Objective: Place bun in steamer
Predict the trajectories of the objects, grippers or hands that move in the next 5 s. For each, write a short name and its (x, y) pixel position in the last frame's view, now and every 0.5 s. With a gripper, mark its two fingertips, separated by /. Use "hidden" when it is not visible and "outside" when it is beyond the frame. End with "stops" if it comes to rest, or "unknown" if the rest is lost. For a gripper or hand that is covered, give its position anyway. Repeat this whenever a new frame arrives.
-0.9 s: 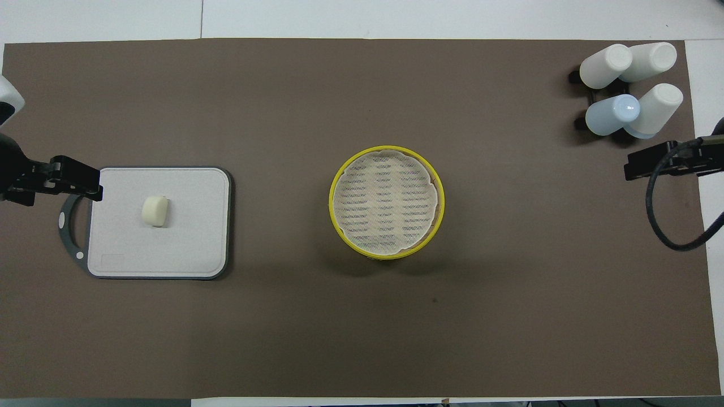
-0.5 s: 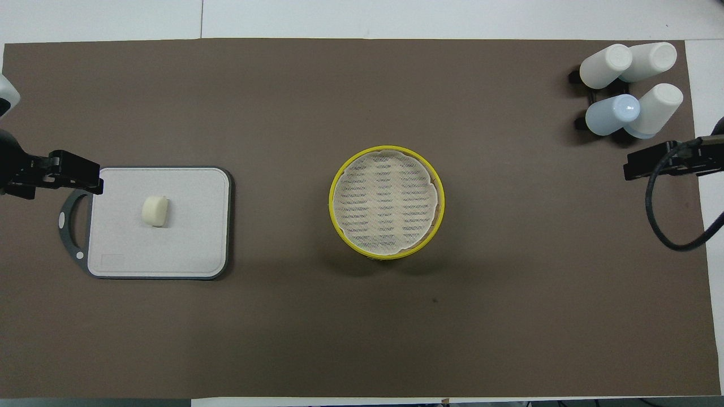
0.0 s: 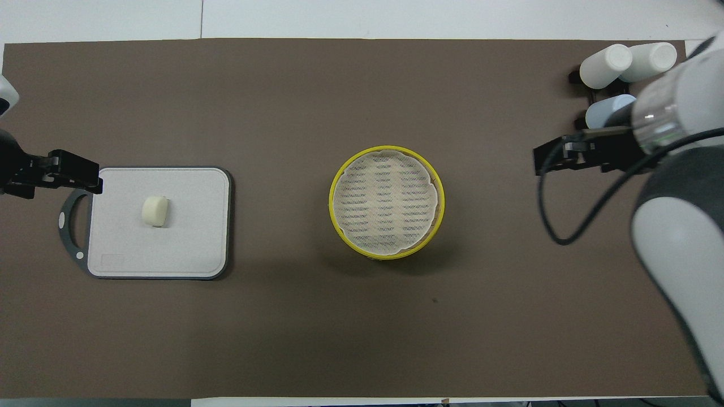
small white bun: (155, 210) (155, 210) (155, 210) (155, 210) (154, 205) (144, 181) (246, 181) hidden hidden hidden (371, 205)
yellow-rimmed steamer lid: (387, 201) (387, 201) (387, 201) (387, 201) (387, 201) (414, 198) hidden (581, 147) (582, 146) (553, 148) (495, 160)
robot's left gripper: (94, 185)/(30, 191) (127, 197)/(76, 200) (172, 219)/(132, 218) (170, 217)/(147, 216) (160, 209)/(143, 208) (155, 189)/(135, 190) (266, 184)/(246, 191) (373, 203)/(356, 210) (381, 206)/(363, 212) (363, 186)/(323, 202) (216, 170)/(165, 185)
robot's right gripper: (540, 164)/(480, 168) (371, 173)/(319, 174) (361, 196)/(317, 197) (356, 204)/(325, 204) (340, 209)/(329, 209) (352, 201)/(348, 201) (476, 150)/(471, 150) (528, 155)/(523, 156) (531, 160)/(526, 161) (528, 161)/(523, 162) (418, 172)/(413, 173)

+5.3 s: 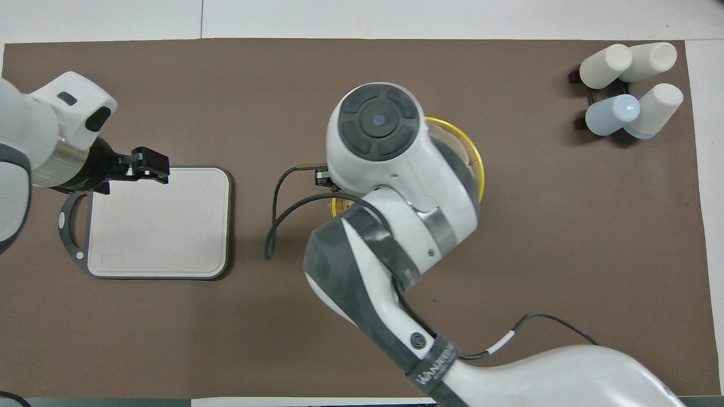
yellow-rimmed steamer lid: (422, 179) (393, 192) (390, 200) stops
robot's left gripper: (142, 181)/(87, 190) (111, 198)/(52, 204) (112, 206)/(51, 211) (111, 203)/(49, 208) (108, 201)/(46, 206) (107, 199)/(46, 205) (106, 192)/(45, 197) stops
robot's right gripper: (334, 187)/(329, 187) (337, 190)/(333, 190) (336, 199)/(332, 199) (335, 199)/(330, 199) (342, 198)/(320, 197) (381, 174)/(334, 168) (605, 161)/(541, 157) (669, 178)/(602, 180) (677, 171)/(610, 173) (684, 170)/(617, 171) (706, 170)/(639, 168)

